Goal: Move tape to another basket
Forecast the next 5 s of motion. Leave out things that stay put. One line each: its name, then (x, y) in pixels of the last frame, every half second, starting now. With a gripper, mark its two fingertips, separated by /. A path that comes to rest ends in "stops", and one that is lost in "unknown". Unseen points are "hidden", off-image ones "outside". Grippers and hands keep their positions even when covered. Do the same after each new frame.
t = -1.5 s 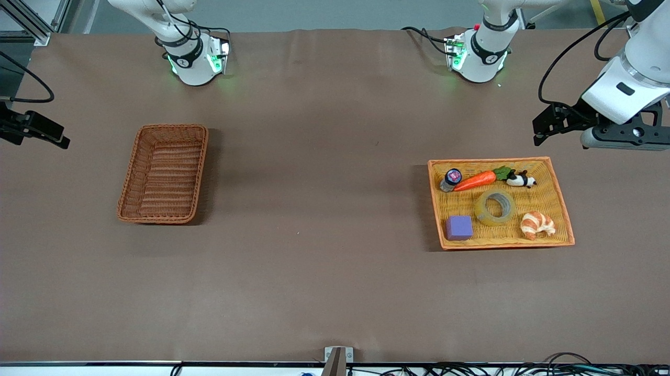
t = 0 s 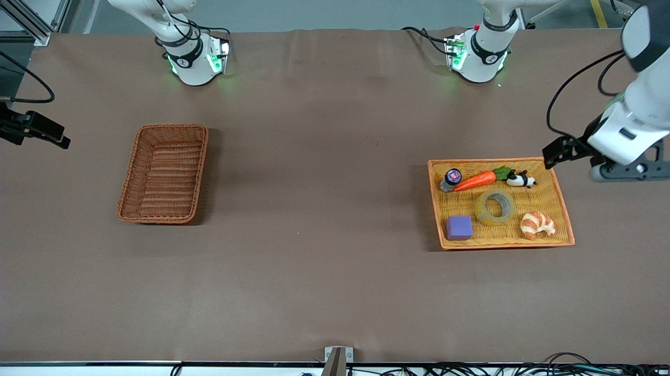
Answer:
yellow tape roll: (495, 208) (495, 208) (495, 208) (495, 208) (496, 209) (483, 208) (413, 187) (343, 165) (301, 161) (293, 164) (293, 164)
robot's left gripper: (547, 166)/(590, 165) (524, 188)/(560, 186) (507, 203)/(534, 201) (499, 209)/(524, 207) (501, 209)/(515, 207) (510, 210)/(517, 210) (474, 188)/(482, 188) (362, 160)/(369, 161) (308, 157)/(314, 158) (296, 166)/(309, 167) (324, 171)/(356, 174)
robot's right gripper: (24, 141)/(66, 144) (24, 141)/(67, 144) (24, 141)/(67, 145) (25, 141)/(67, 145) (25, 141)/(67, 145) (25, 141)/(67, 145) (25, 141)/(67, 145) (25, 141)/(67, 145) (25, 141)/(67, 145) (27, 142)/(69, 145) (115, 160)/(154, 156)

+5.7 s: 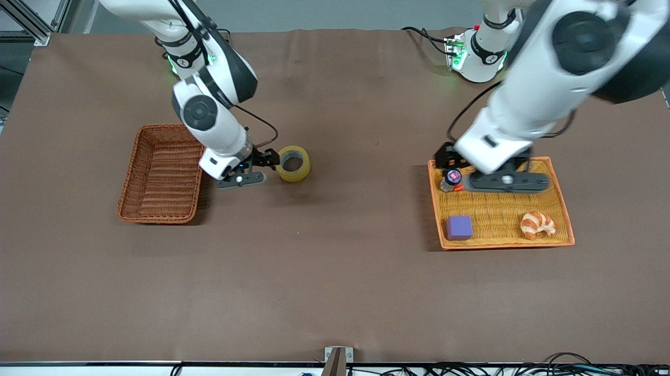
yellow tape roll: (293, 164) (293, 164) (293, 164) (293, 164) (275, 175) (197, 180) (175, 178) (172, 174) stops
robot's left gripper: (444, 173)/(487, 174) (494, 156)/(539, 157) (528, 159)/(569, 160) (532, 140)/(575, 144) (528, 138)/(571, 141) (535, 141)/(578, 142) stops
robot's right gripper: (245, 172)/(273, 167) (268, 167)/(294, 160) (269, 171)/(293, 164) (277, 170)/(283, 168) (262, 177)/(268, 177) (180, 184)/(187, 184) (133, 179)/(140, 178) (151, 176)/(157, 175) (142, 177)/(163, 174) (79, 177)/(114, 175) (36, 155)/(80, 157)

